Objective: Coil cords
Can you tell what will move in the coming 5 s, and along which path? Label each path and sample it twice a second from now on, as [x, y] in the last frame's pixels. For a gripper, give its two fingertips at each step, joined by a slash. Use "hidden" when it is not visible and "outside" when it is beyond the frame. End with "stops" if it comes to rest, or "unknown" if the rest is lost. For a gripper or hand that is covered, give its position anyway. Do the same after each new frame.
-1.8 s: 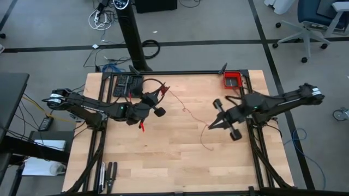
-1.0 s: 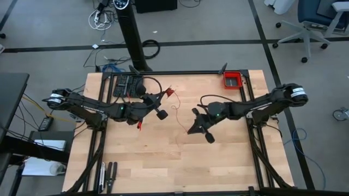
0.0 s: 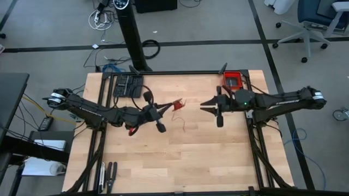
spool of red wire: [178, 105] [182, 120] [182, 120] [184, 118] [184, 117] [185, 113] [190, 106] [186, 111] [185, 116] [184, 116] [182, 117]
thin red wire: [179, 116] [181, 125] [182, 124] [183, 124] stops
robot's left gripper: [172, 104]/[172, 104] [176, 117]/[176, 117] [176, 117]/[176, 117] [180, 115]/[180, 115] [180, 113]/[180, 113] [179, 109]/[179, 113] [179, 111]/[179, 115] [178, 111]/[179, 116] [179, 110]/[179, 114] [181, 113]/[181, 113] [180, 113]/[180, 113]
robot's right gripper: [200, 108]/[200, 105] [192, 118]/[192, 115] [189, 116]/[188, 113] [188, 117]/[188, 115] [186, 114]/[186, 112] [188, 111]/[188, 110] [194, 103]/[194, 103] [190, 110]/[190, 110] [189, 111]/[189, 111] [185, 113]/[185, 113] [192, 110]/[192, 107]

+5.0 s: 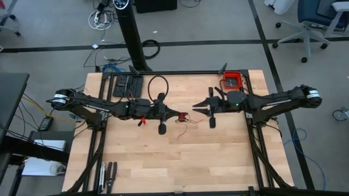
spool of red wire: [182, 117] [182, 112] [182, 111] [177, 103] [177, 101] [180, 104] [177, 105] [174, 99] [178, 98] [177, 101] [176, 104]
thin red wire: [185, 123] [184, 121] [184, 121] [186, 118] [181, 121] [180, 122] [192, 111] [191, 112] [180, 117] [186, 112] [194, 105]
robot's left gripper: [180, 113]/[180, 113] [179, 108]/[179, 108] [180, 108]/[180, 108] [174, 100]/[174, 100] [174, 98]/[174, 98] [177, 101]/[177, 101] [175, 102]/[175, 102] [171, 96]/[171, 96] [174, 96]/[174, 96] [175, 98]/[175, 98] [174, 103]/[174, 103]
robot's right gripper: [193, 110]/[193, 107] [194, 117]/[194, 114] [192, 117]/[192, 114] [194, 111]/[194, 111] [185, 122]/[185, 121] [187, 112]/[187, 112] [203, 95]/[203, 95] [199, 111]/[199, 111] [182, 123]/[182, 123] [184, 118]/[184, 118] [201, 96]/[201, 96]

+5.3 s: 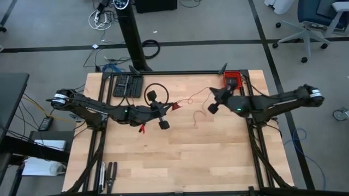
spool of red wire: [175, 106] [166, 94] [171, 91] [175, 106] [164, 98] [158, 86] [167, 89] [171, 104] [166, 107] [151, 89] [158, 86]
thin red wire: [198, 102] [192, 112] [184, 117] [191, 109] [196, 103] [189, 119] [185, 125] [194, 110] [199, 99] [194, 118] [189, 132]
robot's left gripper: [173, 103]/[173, 103] [162, 91]/[162, 91] [166, 88]/[166, 88] [176, 105]/[176, 105] [161, 96]/[161, 96] [154, 85]/[154, 85] [161, 87]/[161, 87] [175, 114]/[175, 114] [164, 107]/[164, 107] [150, 89]/[150, 89] [153, 85]/[153, 85]
robot's right gripper: [210, 88]/[210, 88] [204, 114]/[204, 114] [188, 130]/[188, 130] [203, 97]/[203, 97] [213, 89]/[213, 89] [209, 130]/[209, 130] [192, 131]/[192, 131] [208, 92]/[208, 92] [219, 83]/[219, 83] [218, 116]/[218, 116] [205, 137]/[205, 137]

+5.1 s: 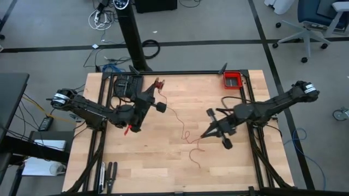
spool of red wire: [159, 85] [178, 100] [178, 118] [166, 101] [155, 88] [162, 84] [172, 96] [167, 103] [156, 93] [150, 85] [160, 84]
thin red wire: [188, 135] [192, 128] [201, 109] [201, 96] [194, 108] [190, 119] [195, 118] [205, 103] [206, 105] [203, 131] [193, 134]
robot's left gripper: [154, 85]/[154, 85] [172, 99]/[172, 99] [176, 115]/[176, 115] [164, 99]/[164, 100] [150, 86]/[150, 86] [150, 79]/[150, 80] [174, 96]/[175, 96] [162, 97]/[162, 98] [155, 92]/[155, 93] [148, 83]/[148, 83] [155, 82]/[155, 82]
robot's right gripper: [201, 137]/[201, 137] [194, 118]/[194, 118] [209, 90]/[209, 90] [214, 84]/[214, 84] [207, 112]/[207, 112] [209, 137]/[209, 137] [208, 103]/[208, 103] [219, 88]/[219, 88] [226, 88]/[226, 88] [229, 135]/[229, 135] [221, 144]/[221, 144]

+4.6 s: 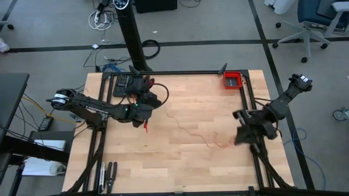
spool of red wire: [149, 83] [163, 84] [184, 110] [173, 104] [161, 98] [155, 89] [168, 94] [181, 119] [167, 109] [154, 99] [151, 87]
thin red wire: [202, 137] [190, 133] [203, 134] [203, 116] [203, 97] [198, 119] [194, 128] [198, 124] [197, 118] [197, 111] [193, 126]
robot's left gripper: [147, 82]/[147, 82] [159, 83]/[159, 83] [180, 107]/[180, 107] [177, 116]/[177, 116] [160, 97]/[160, 97] [152, 87]/[152, 87] [168, 91]/[169, 91] [180, 120]/[180, 120] [164, 109]/[164, 110] [155, 101]/[155, 101] [148, 84]/[148, 85]
robot's right gripper: [236, 145]/[236, 145] [215, 142]/[215, 142] [205, 123]/[205, 123] [219, 94]/[219, 94] [216, 88]/[216, 88] [219, 123]/[219, 123] [205, 123]/[205, 123] [216, 98]/[216, 98] [226, 84]/[226, 84] [216, 95]/[216, 95] [213, 126]/[213, 126]

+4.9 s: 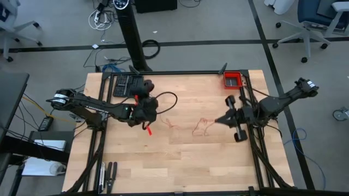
spool of red wire: [148, 87] [162, 87] [179, 120] [168, 124] hidden hidden [144, 85] [155, 84] [175, 94] [163, 91] [152, 88]
thin red wire: [195, 126] [187, 128] [194, 125] [198, 111] [199, 108] [201, 118] [212, 138] [198, 141] [195, 138] [197, 128] [199, 119]
robot's left gripper: [148, 86]/[149, 86] [158, 84]/[158, 84] [180, 117]/[180, 118] [170, 123]/[170, 123] [154, 114]/[154, 115] [148, 97]/[148, 97] [142, 84]/[142, 84] [153, 81]/[153, 81] [177, 99]/[177, 100] [167, 119]/[167, 120] [151, 101]/[151, 102]
robot's right gripper: [215, 121]/[215, 121] [200, 126]/[200, 126] [204, 107]/[205, 107] [220, 87]/[220, 87] [223, 85]/[223, 85] [221, 112]/[221, 112] [244, 149]/[244, 149] [220, 151]/[220, 151] [204, 113]/[205, 113] [220, 88]/[220, 88] [218, 85]/[218, 85]

